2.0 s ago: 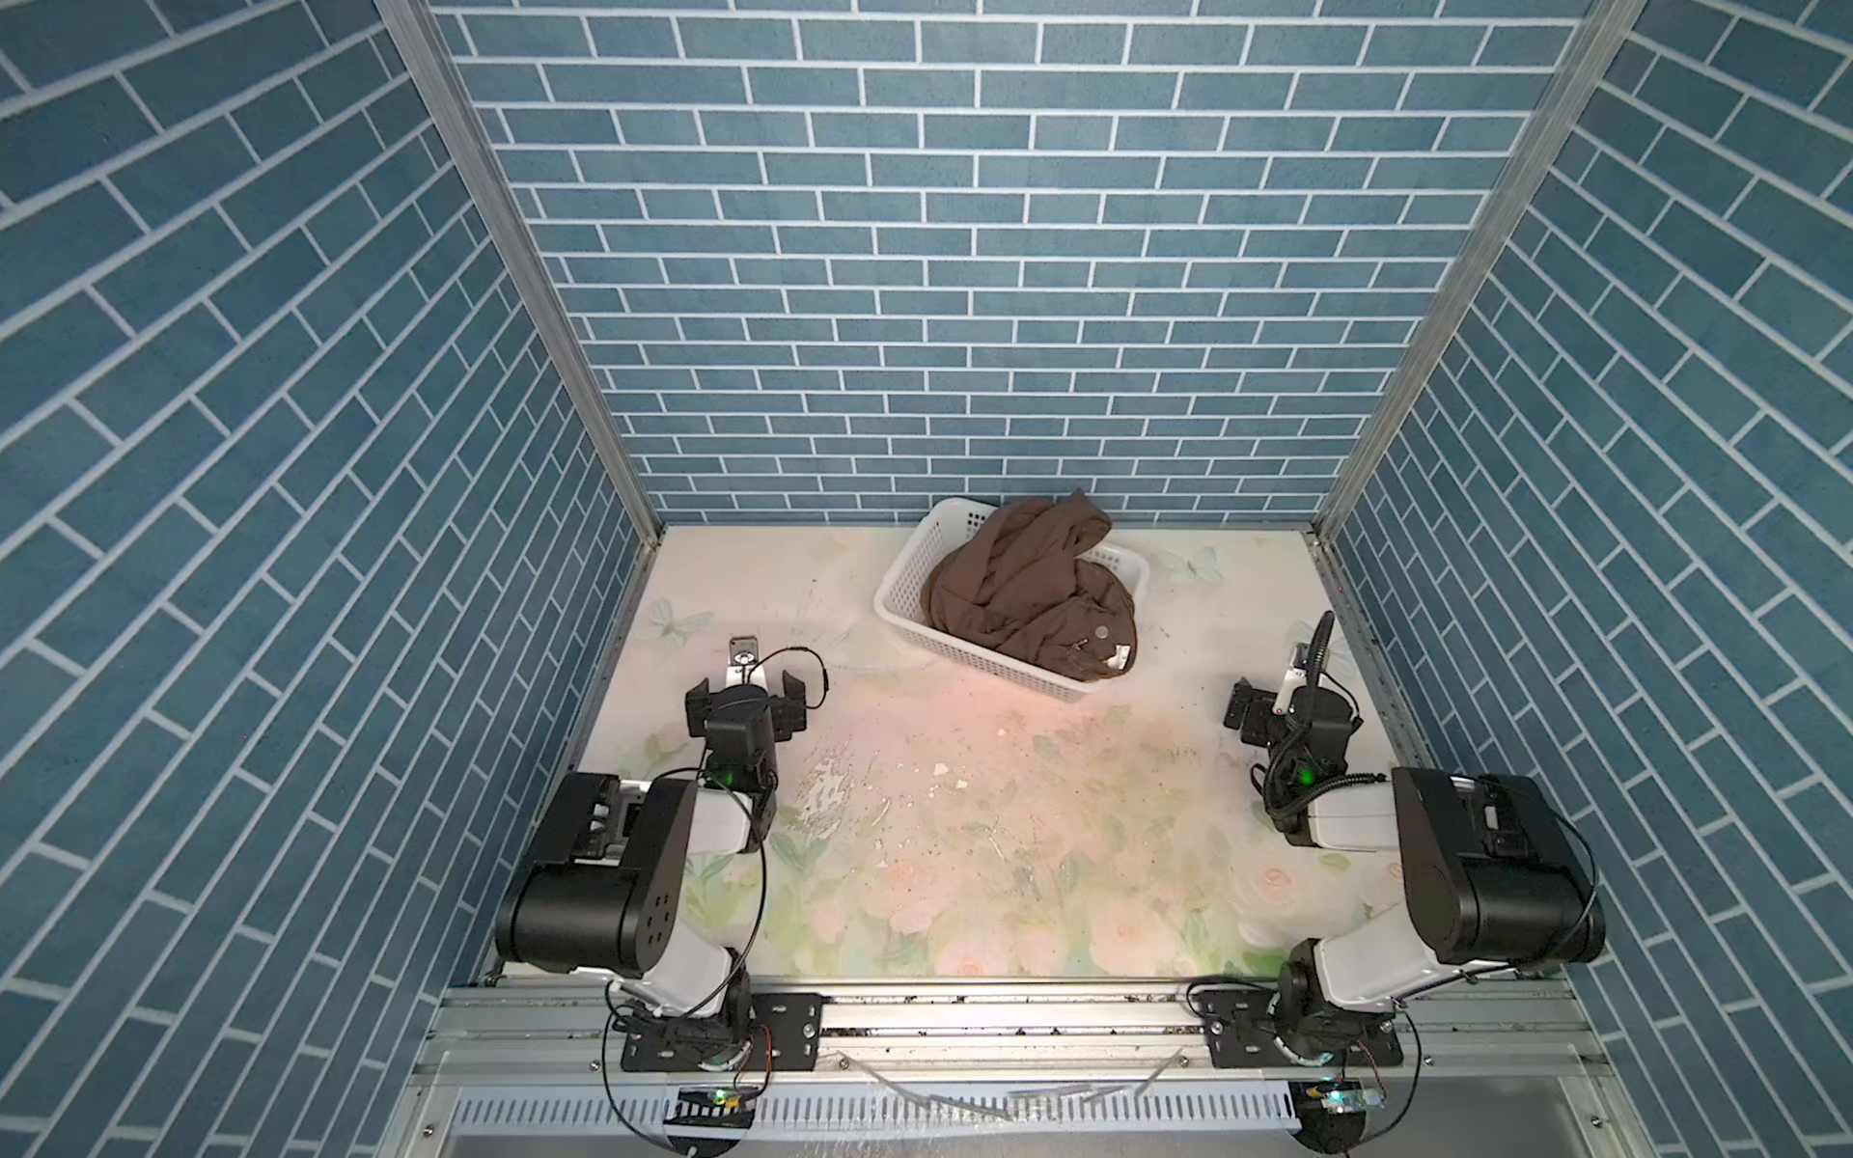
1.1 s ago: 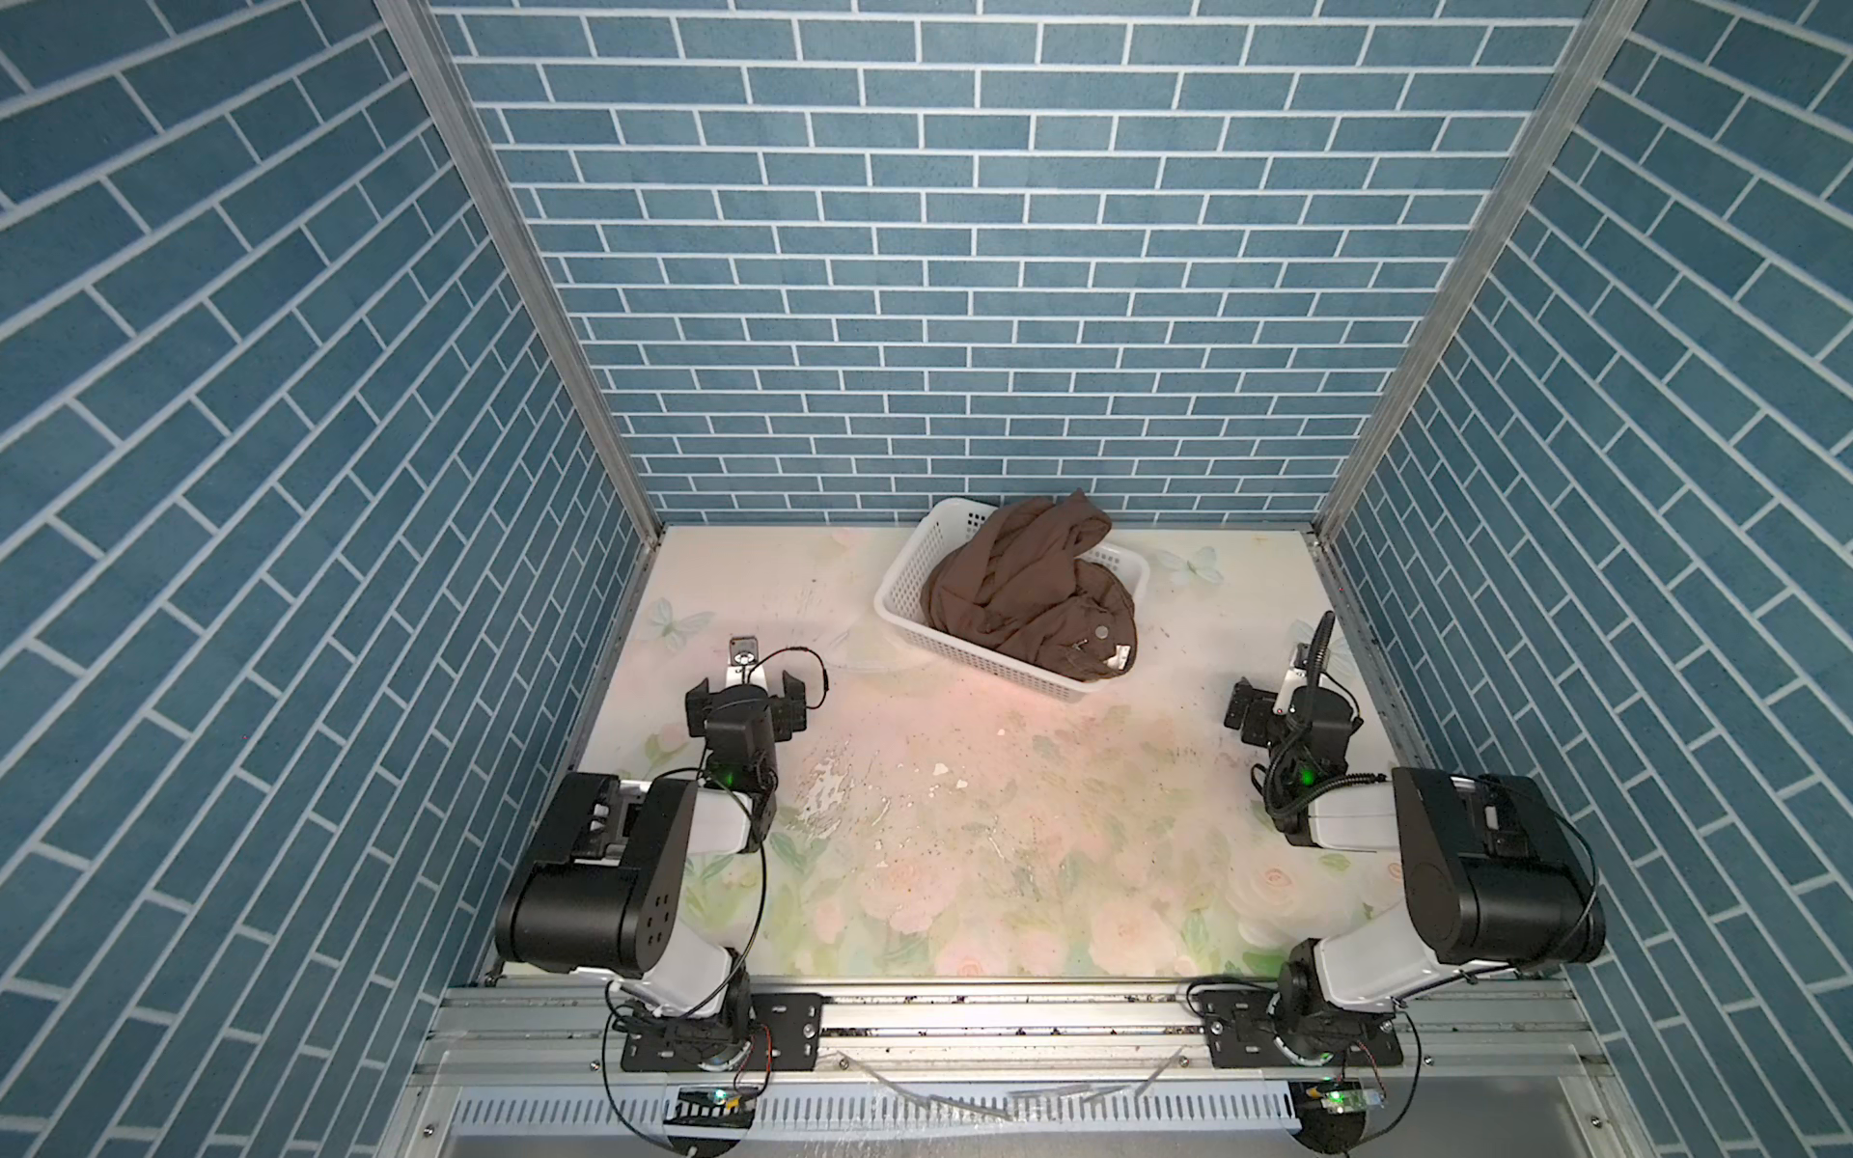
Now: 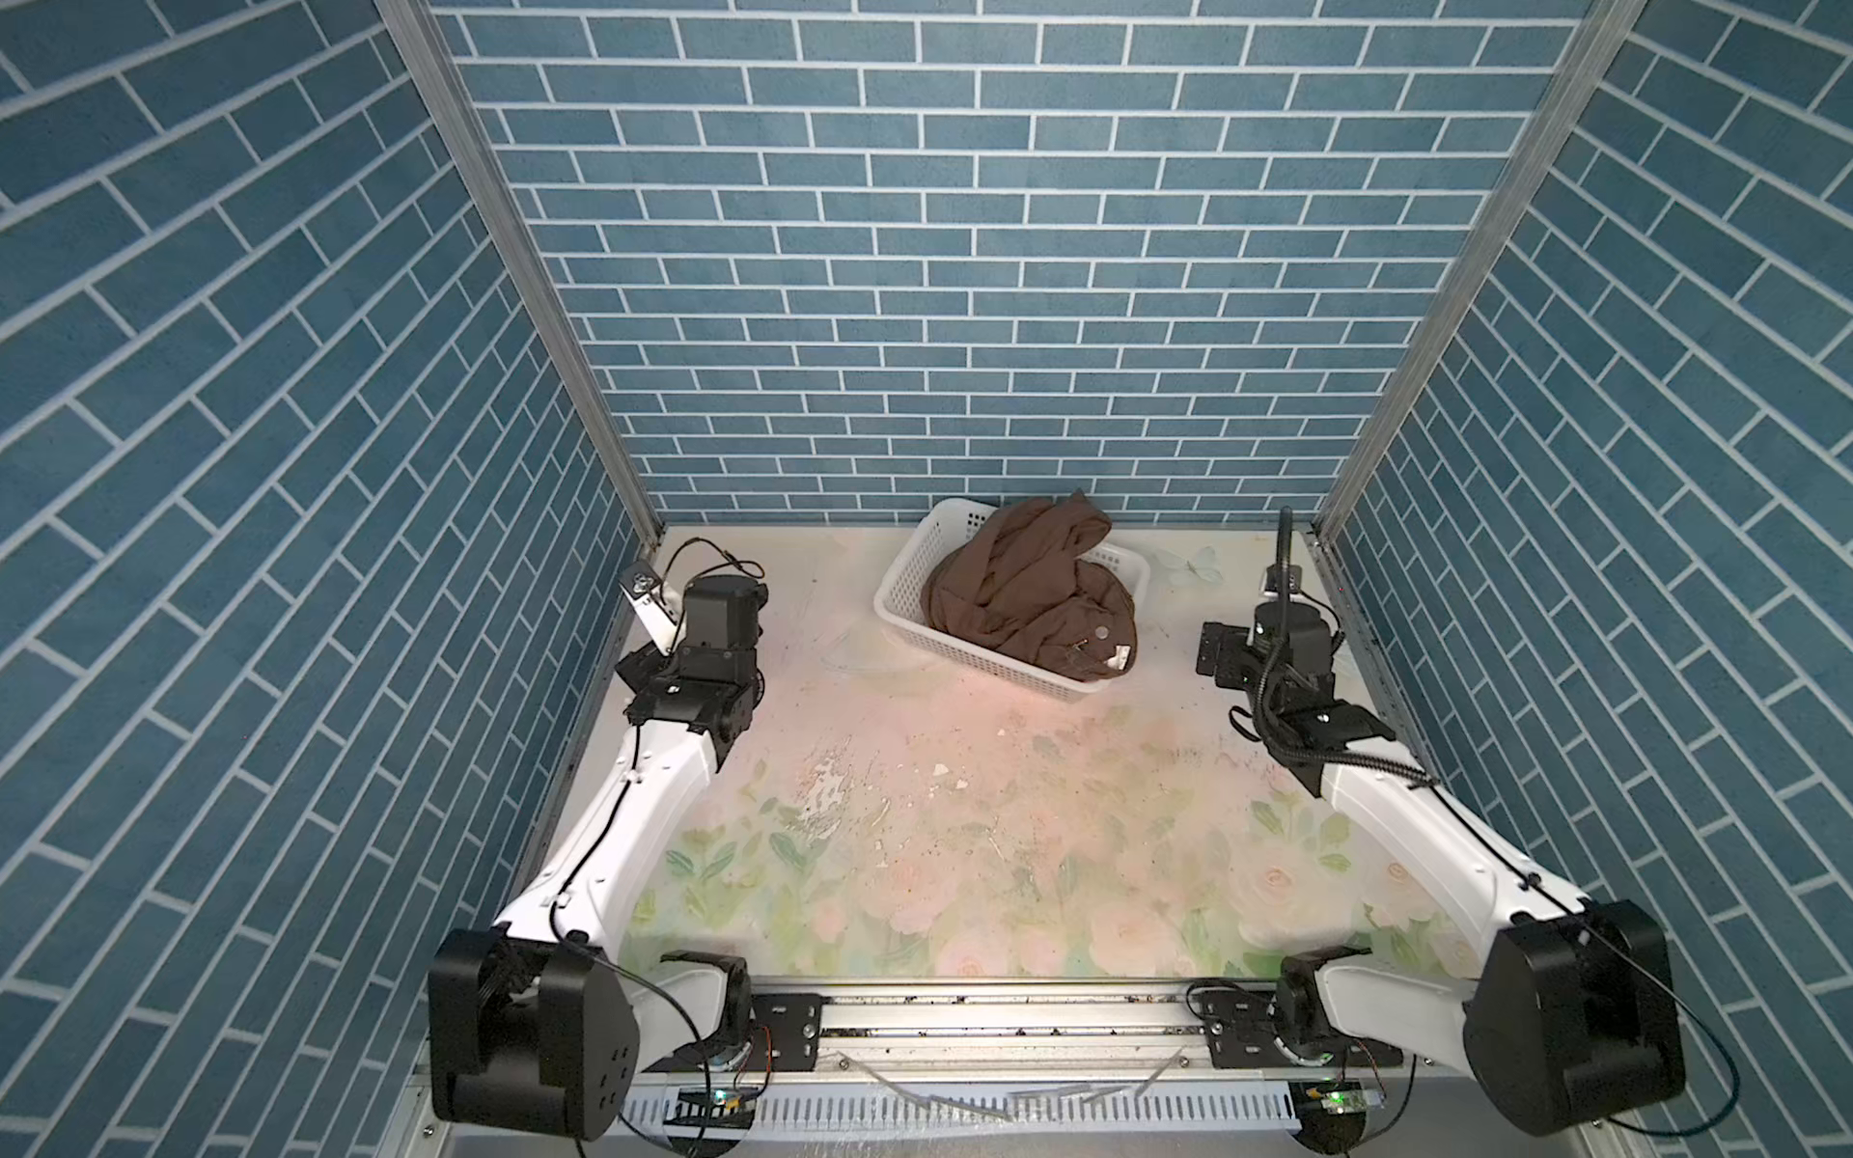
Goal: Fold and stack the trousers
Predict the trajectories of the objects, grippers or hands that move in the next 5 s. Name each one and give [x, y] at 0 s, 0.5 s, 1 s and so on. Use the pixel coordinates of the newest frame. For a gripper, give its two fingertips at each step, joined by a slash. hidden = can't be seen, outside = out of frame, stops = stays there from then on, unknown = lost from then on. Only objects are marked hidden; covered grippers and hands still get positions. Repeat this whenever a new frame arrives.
brown trousers: [1031, 591] [1031, 591] [1031, 591] [1085, 584] [1158, 577] [1178, 579] [1169, 566] [1092, 506] [867, 682] [855, 762] [854, 767]
white plastic basket: [1010, 596] [1010, 596] [1010, 596] [1070, 594] [1154, 593] [1181, 593] [1178, 593] [1178, 593] [1178, 593] [1178, 593] [1201, 593]
robot's left gripper: [640, 653]/[708, 604] [739, 638]/[791, 606] [857, 600]/[903, 578] [923, 612]/[952, 602] [1058, 647]/[1090, 643] [973, 631]/[1035, 624] [805, 628]/[880, 601] [766, 624]/[841, 591] [732, 643]/[808, 606] [775, 642]/[847, 613] [757, 652]/[833, 622]
robot's right gripper: [1216, 627]/[1293, 637] [1136, 646]/[1181, 646] [1069, 627]/[1119, 623] [1135, 606]/[1198, 615] [1170, 567]/[1241, 579] [1170, 545]/[1233, 555] [1179, 550]/[1181, 550] [1069, 389]/[1072, 388] [985, 545]/[1041, 525] [1088, 627]/[1148, 618] [1073, 646]/[1096, 640]

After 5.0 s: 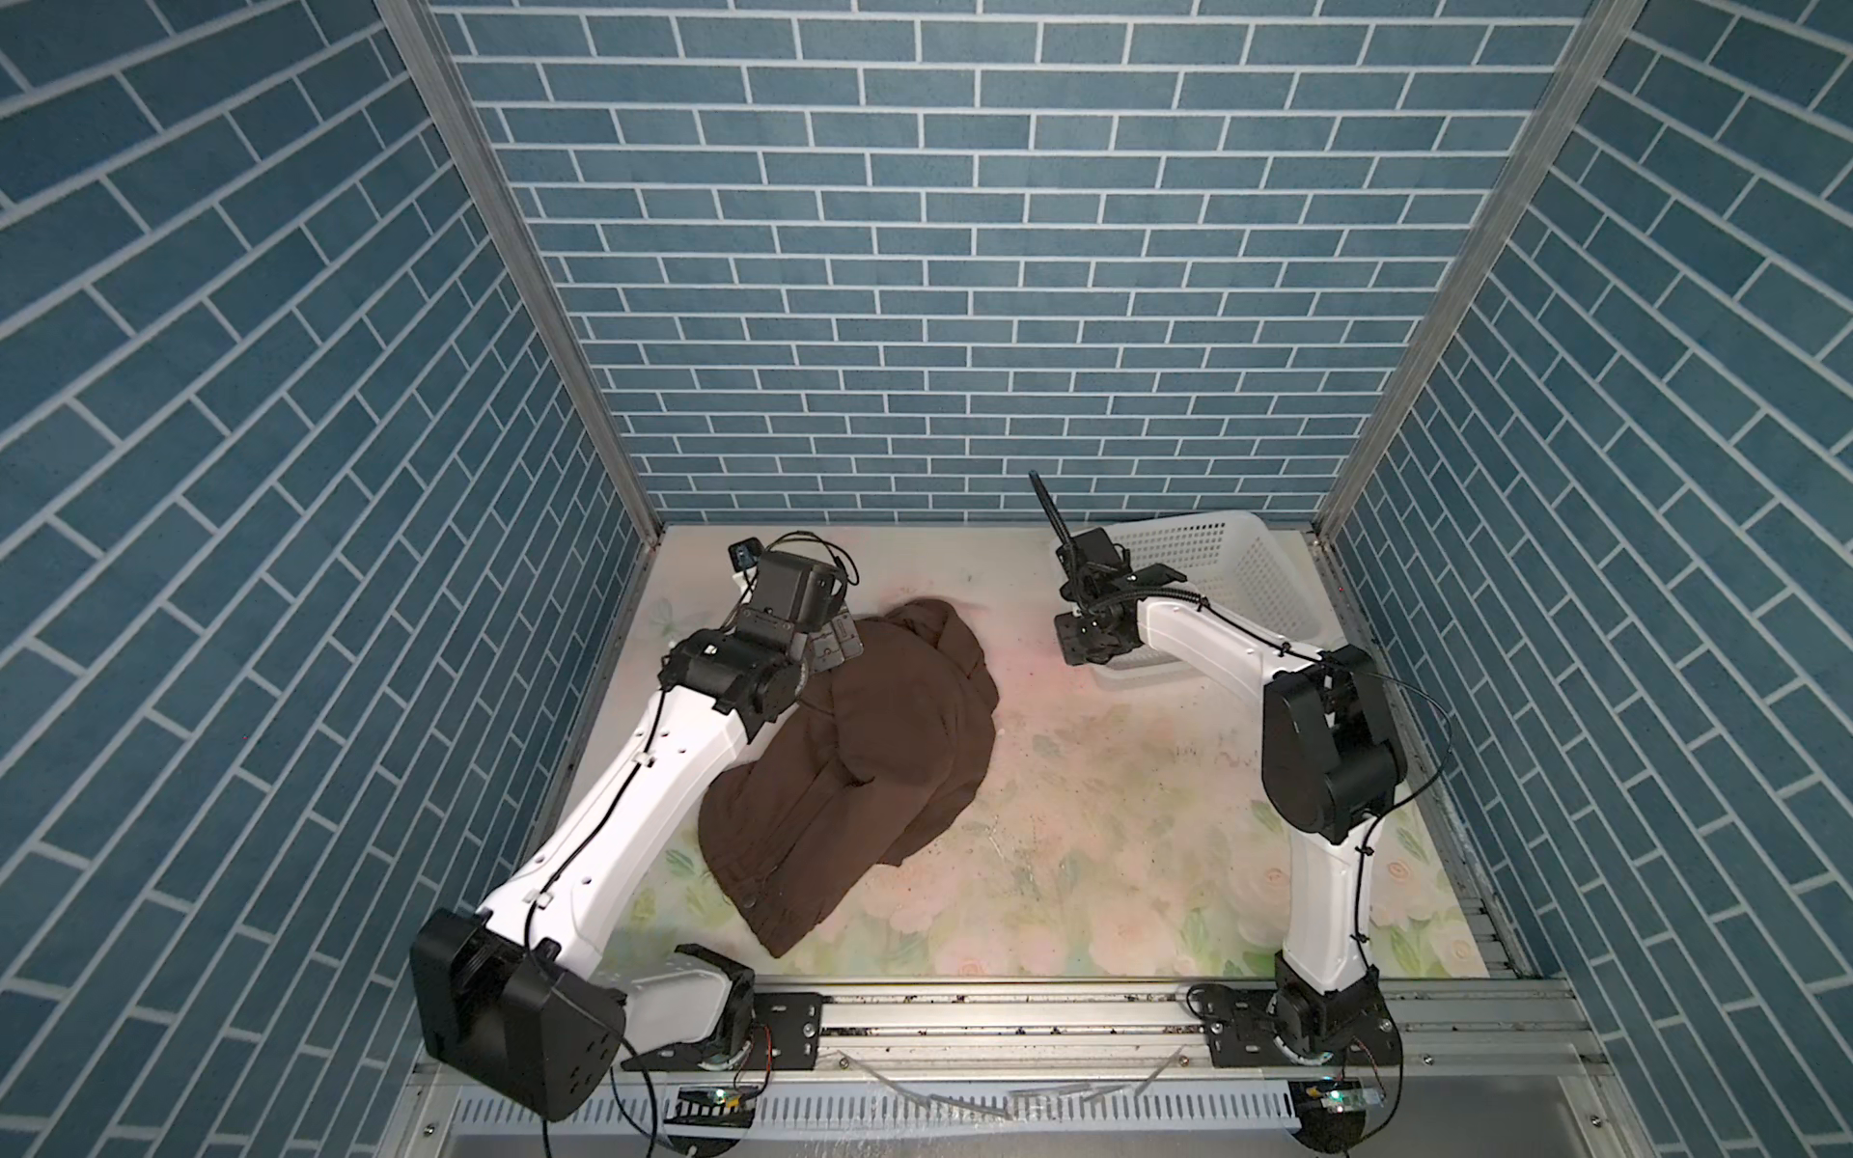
brown trousers: [854, 767] [854, 767] [854, 767] [854, 767] [854, 767] [857, 732] [888, 632] [921, 617] [944, 701] stops
white plastic basket: [1201, 593] [1231, 562] [1257, 550] stops
robot's left gripper: [757, 652]/[833, 622] [724, 676]/[803, 645] [696, 745]/[779, 714] [766, 854]/[846, 837] [831, 854]/[867, 854] [804, 756]/[805, 756] [768, 604]/[770, 604] [780, 571]/[787, 570] [708, 679]/[781, 663] [697, 763]/[766, 733] [744, 770]/[778, 752]
robot's right gripper: [1073, 646]/[1096, 640] [1105, 589]/[1114, 587] [1135, 567]/[1152, 563] [1076, 532]/[1136, 517] [968, 626]/[1014, 620] [906, 658]/[906, 658] [1004, 453]/[1005, 453] [1068, 616]/[1068, 616] [1058, 701]/[1114, 694] [1074, 647]/[1119, 647] [1095, 643]/[1113, 645]

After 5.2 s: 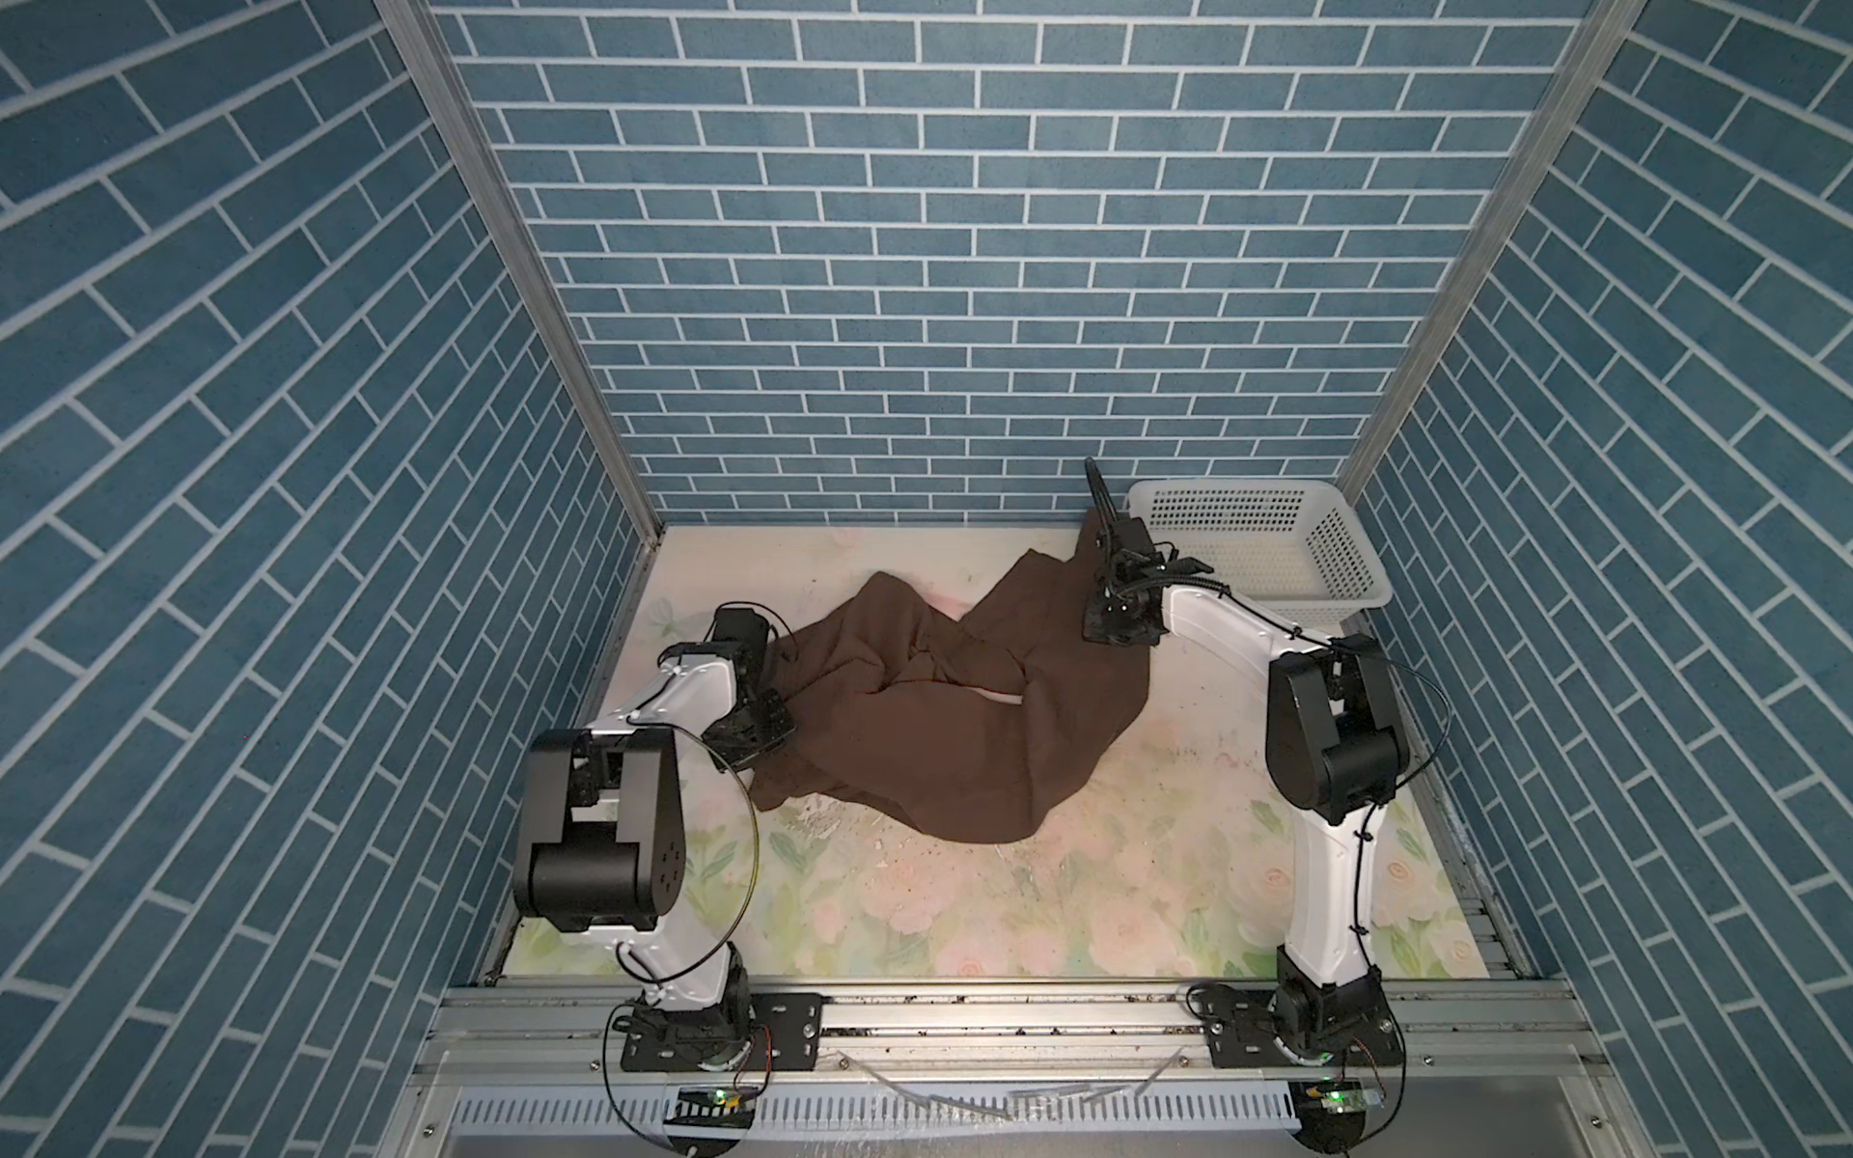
brown trousers: [950, 698] [924, 692] [900, 692] [902, 690] [933, 701] [944, 707] [947, 709] [947, 709] [943, 714] [925, 724] [892, 738]
robot's left gripper: [759, 759]/[769, 753] [676, 713]/[678, 711] [646, 750]/[691, 712] [657, 780]/[699, 744] [657, 790]/[699, 754] [663, 788]/[710, 746] [673, 667]/[715, 632] [699, 671]/[737, 642] [723, 664]/[725, 662] [653, 697]/[656, 695] [625, 708]/[628, 706]
robot's right gripper: [1101, 630]/[1102, 630] [1091, 618]/[1114, 621] [1066, 633]/[1096, 637] [1087, 623]/[1089, 623] [1217, 671]/[1221, 672] [1217, 740]/[1250, 753] [1113, 651]/[1151, 655] [995, 626]/[1033, 615] [1025, 644]/[1025, 644] [1114, 696]/[1115, 696] [1011, 655]/[1048, 643]

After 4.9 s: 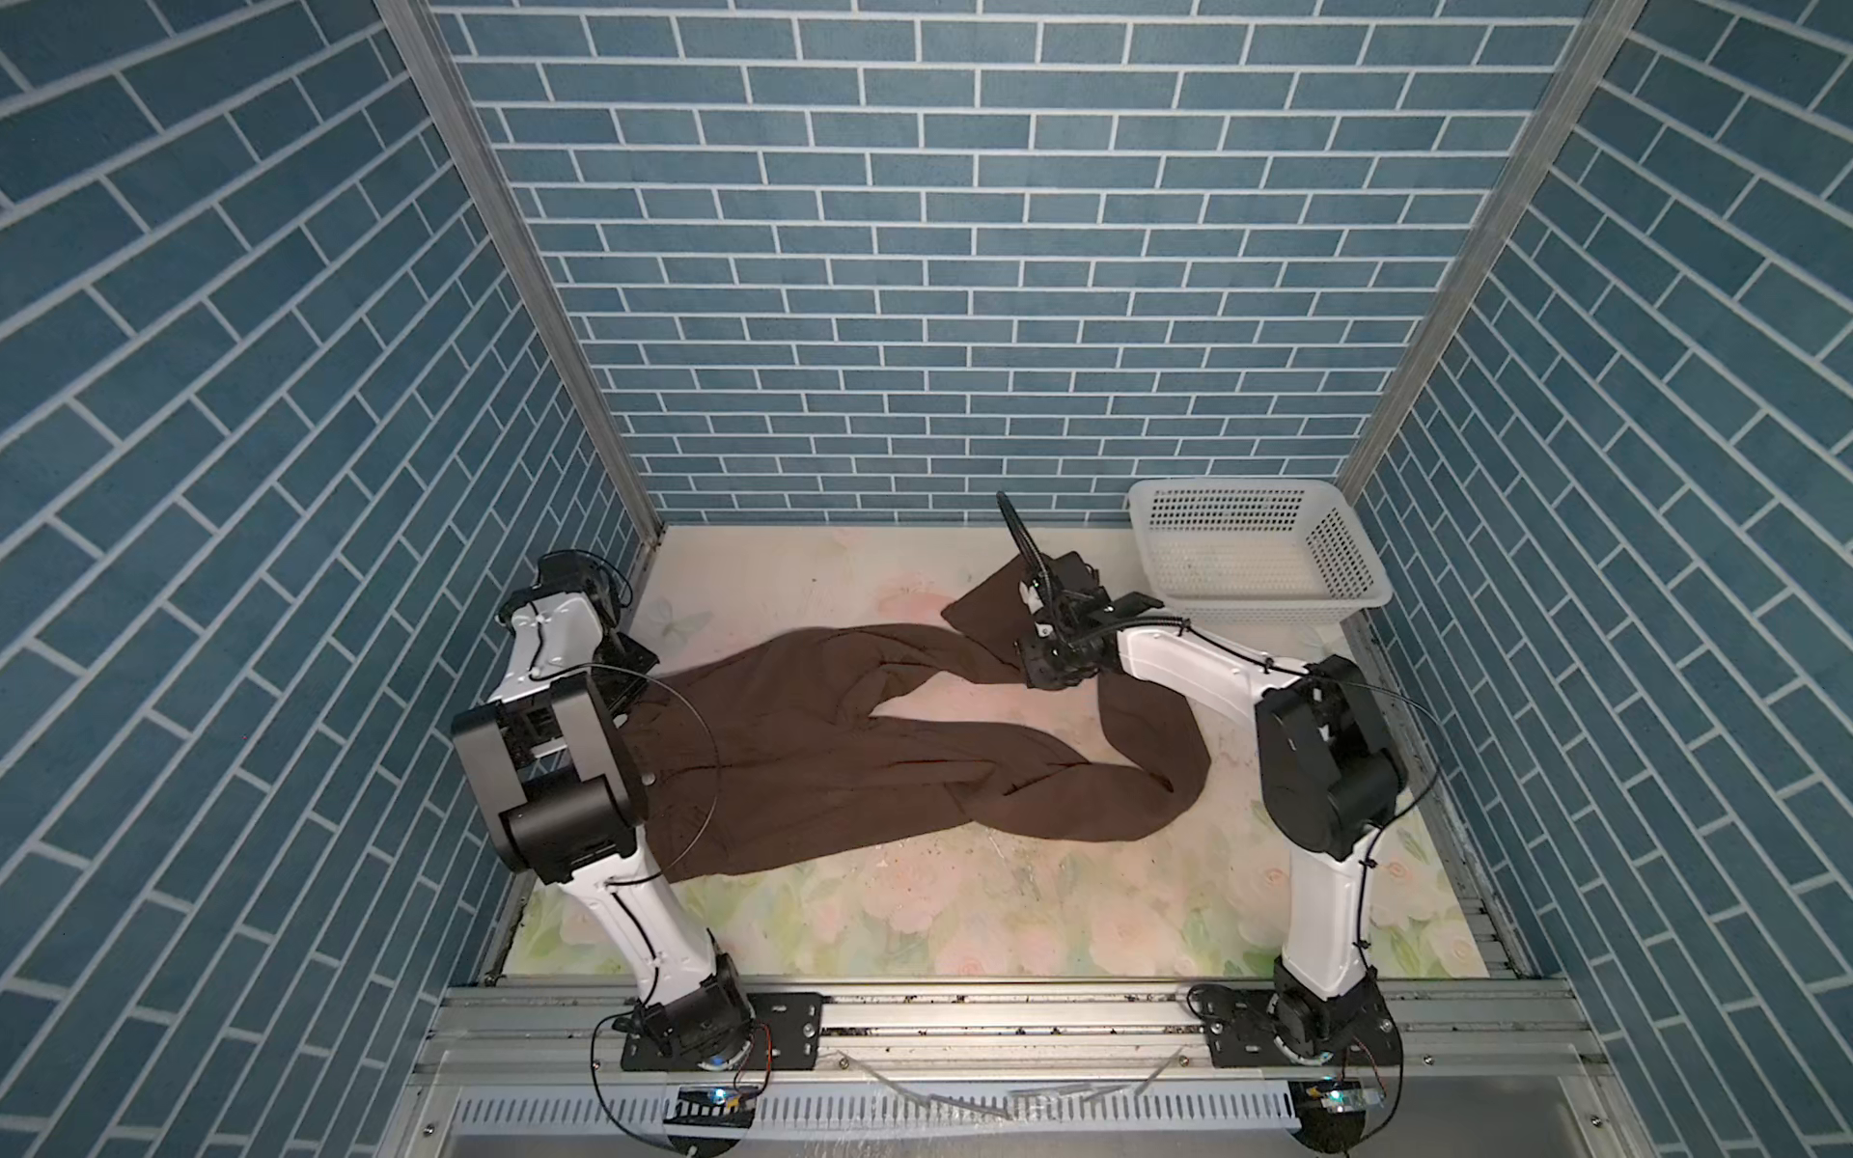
brown trousers: [892, 738] [891, 739] [883, 753] [910, 745] [937, 718] [938, 706] [944, 712] [944, 712] [939, 710] [938, 707] [957, 708]
robot's left gripper: [626, 710]/[628, 707] [625, 705]/[628, 703] [626, 704]/[628, 702] [627, 683]/[629, 680] [636, 631]/[639, 629] [665, 611]/[689, 592] [664, 687]/[693, 665] [689, 793]/[723, 761] [711, 801]/[712, 801] [650, 793]/[651, 792] [656, 796]/[657, 794]
robot's right gripper: [1021, 665]/[1059, 653] [994, 653]/[1011, 646] [1101, 700]/[1101, 700] [1347, 690]/[1347, 690] [1383, 625]/[1384, 626] [1263, 627]/[1293, 642] [1236, 685]/[1264, 695] [1170, 746]/[1208, 759] [1170, 756]/[1171, 756] [1327, 637]/[1327, 637] [1345, 672]/[1345, 672]

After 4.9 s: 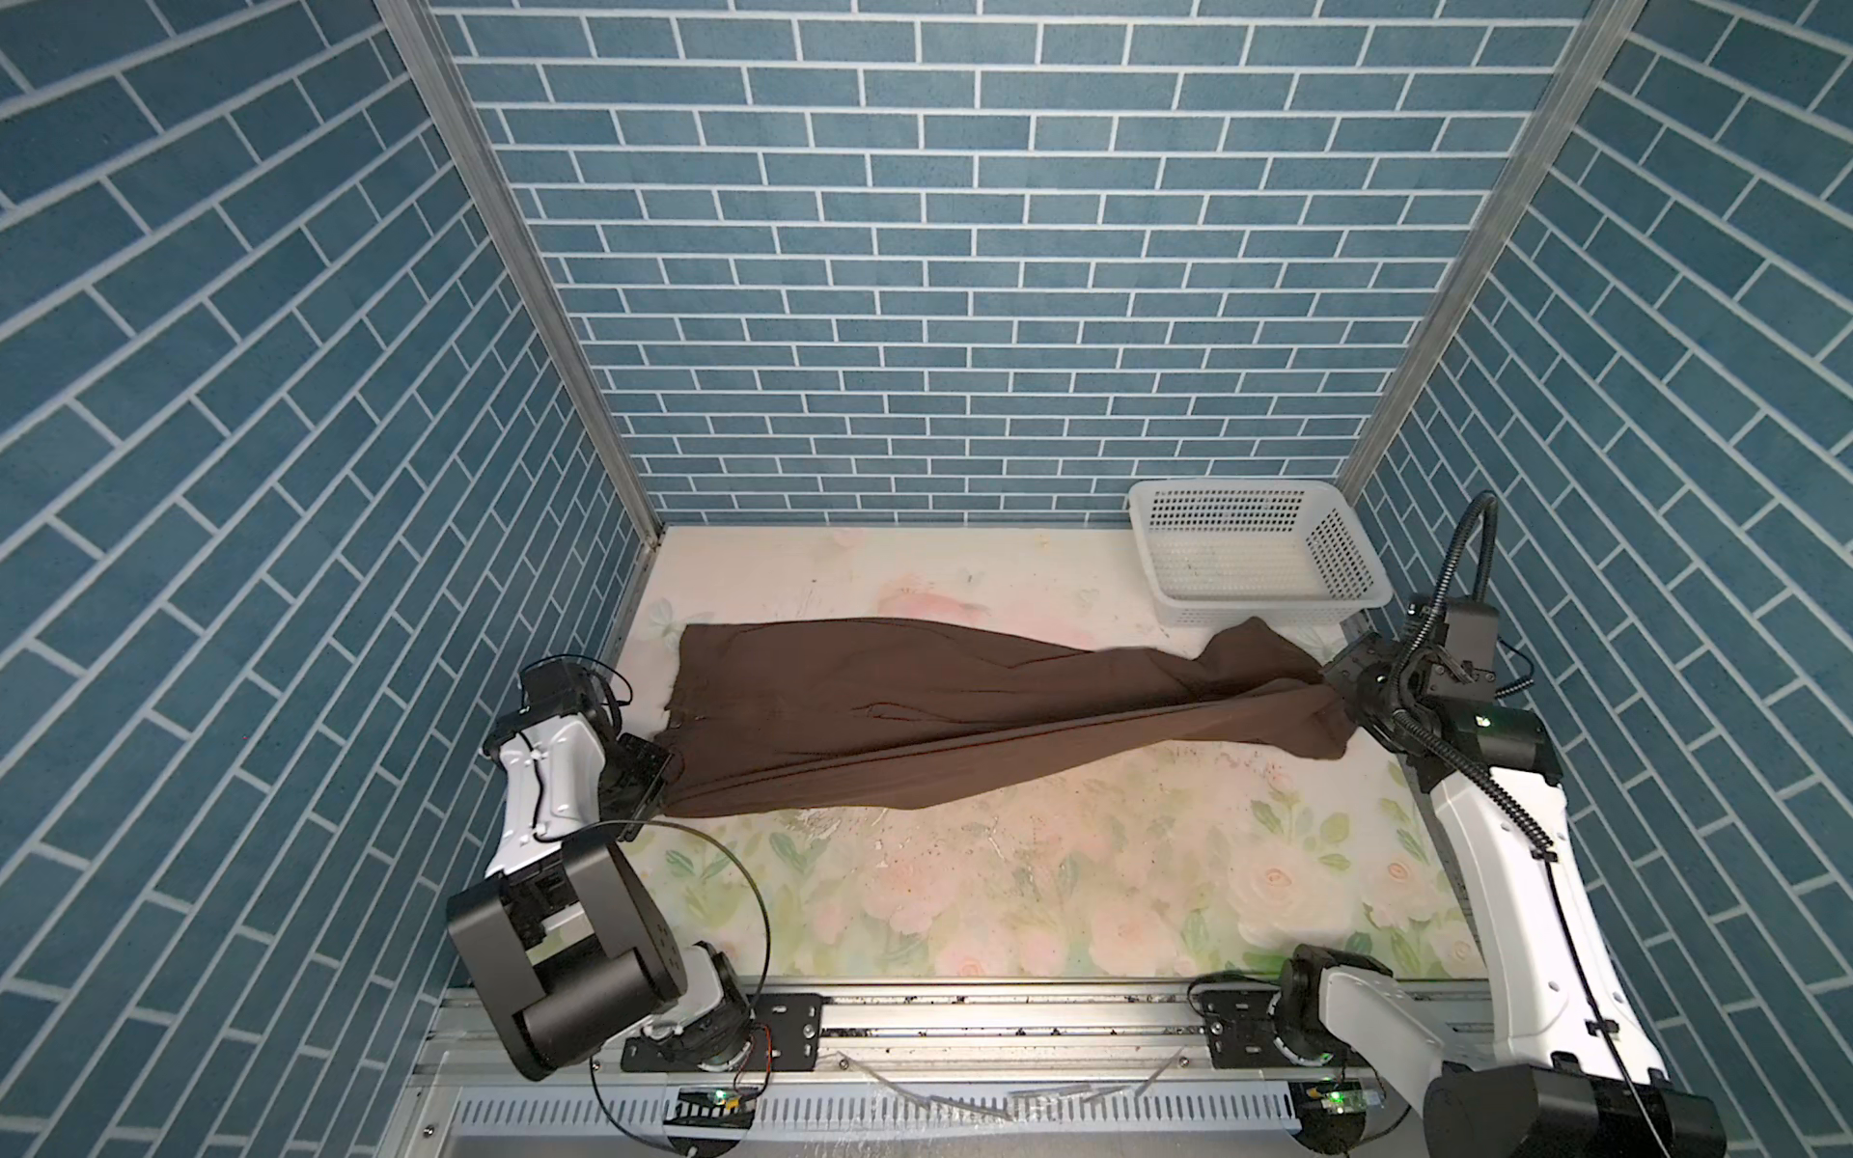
brown trousers: [955, 709] [961, 703] [978, 721] [970, 728] [968, 774] stops
robot's left gripper: [656, 808]/[657, 806] [648, 764]/[649, 763] [653, 779]/[654, 778] [640, 814]/[641, 813] [558, 877]/[560, 831] [567, 835]/[584, 783] [644, 752]/[669, 715] [670, 750]/[694, 719] stops
robot's right gripper: [1358, 669]/[1358, 669] [1358, 670]/[1359, 670] [1346, 715]/[1346, 715] [1377, 783]/[1377, 784] [1420, 823]/[1439, 910] [1400, 793]/[1427, 848] [1333, 834]/[1367, 894] [1326, 876]/[1326, 877] [1384, 856]/[1384, 856] [1324, 850]/[1364, 905] [1337, 885]/[1337, 886]

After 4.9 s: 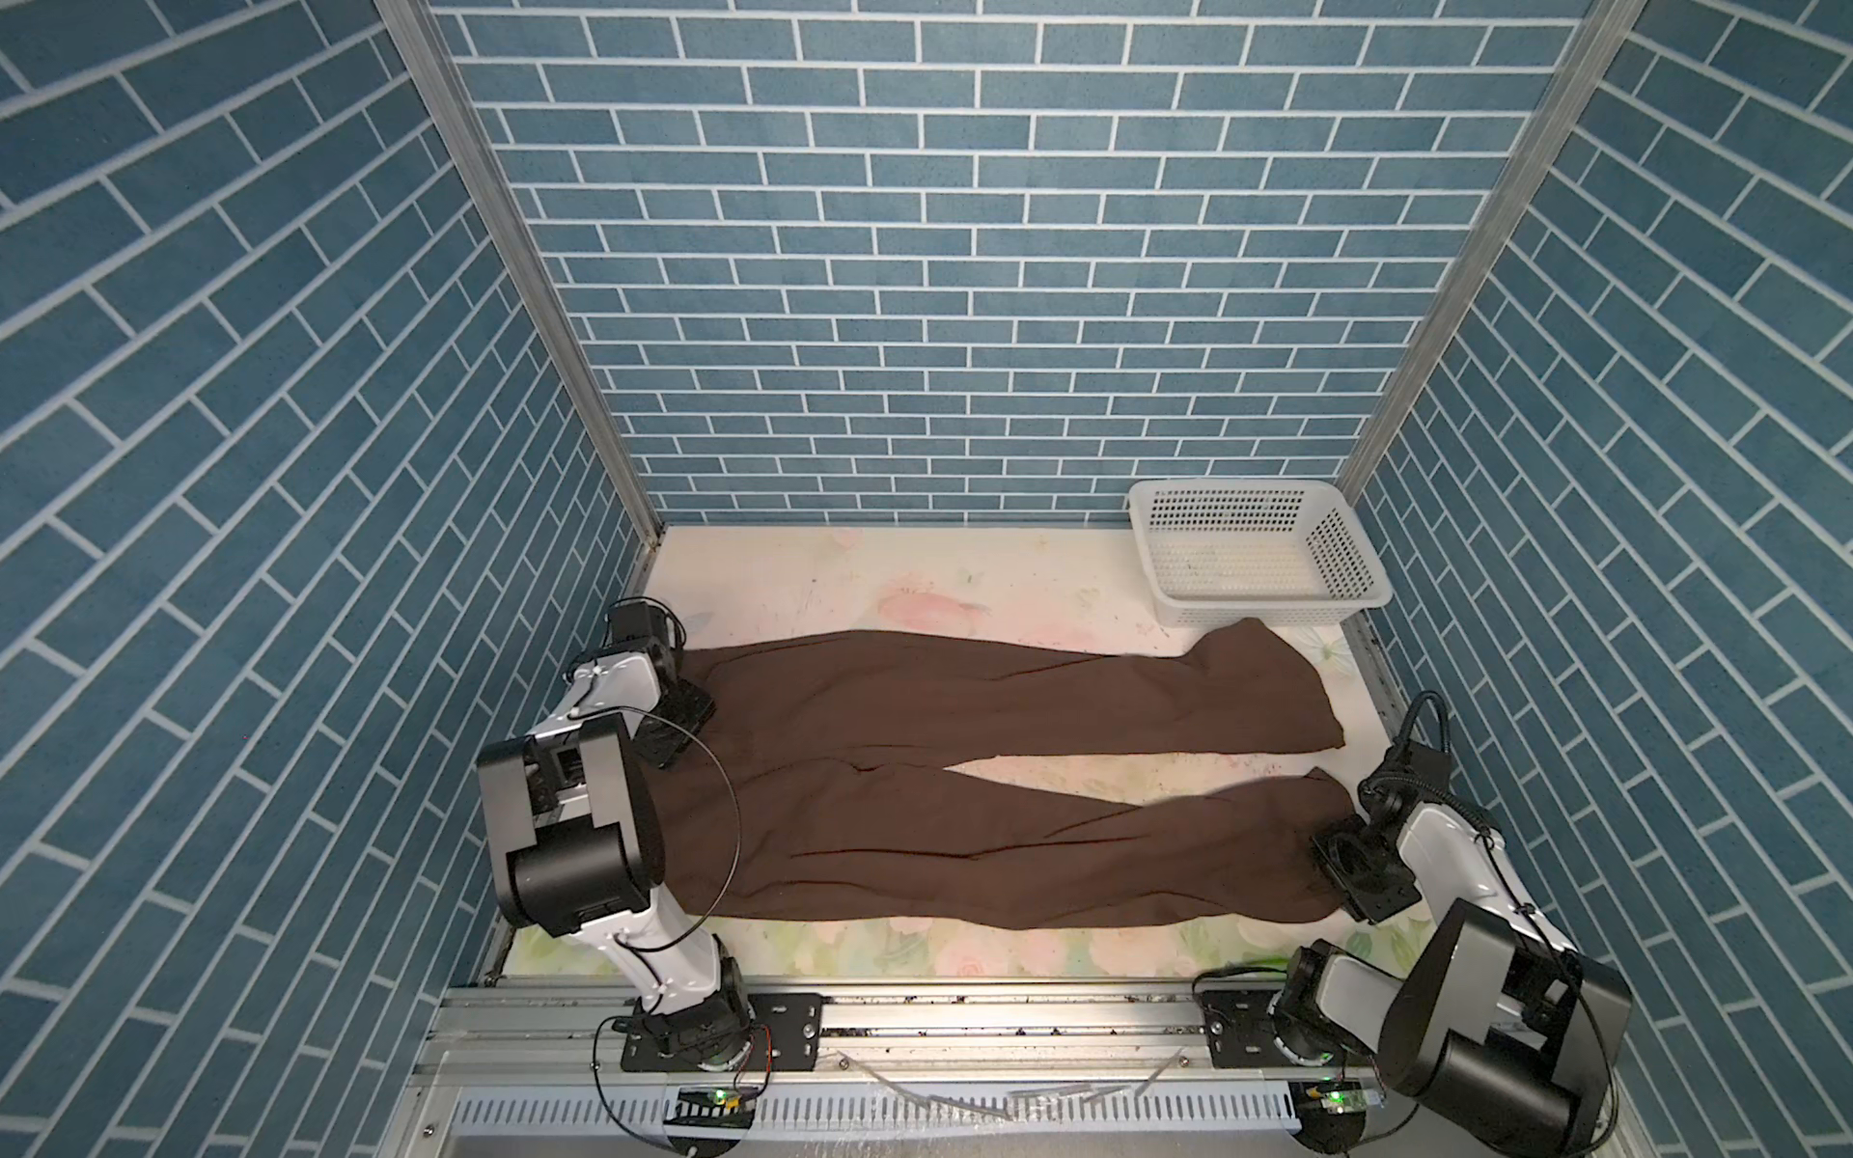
robot's left gripper: [673, 757]/[696, 726] [674, 760]/[697, 729] [727, 701]/[745, 683] [894, 668]/[901, 666] [936, 742]/[967, 737] [940, 767]/[978, 761] [951, 767]/[952, 767] stops
robot's right gripper: [1322, 876]/[1342, 905] [1424, 881]/[1424, 883] [1386, 800]/[1404, 832] [1306, 788]/[1320, 801] [1344, 770]/[1364, 788] [1325, 748]/[1353, 774] [1349, 769]/[1349, 770] [1387, 749]/[1388, 749] [1320, 738]/[1354, 766] [1307, 774]/[1333, 797] [1322, 793]/[1323, 794]

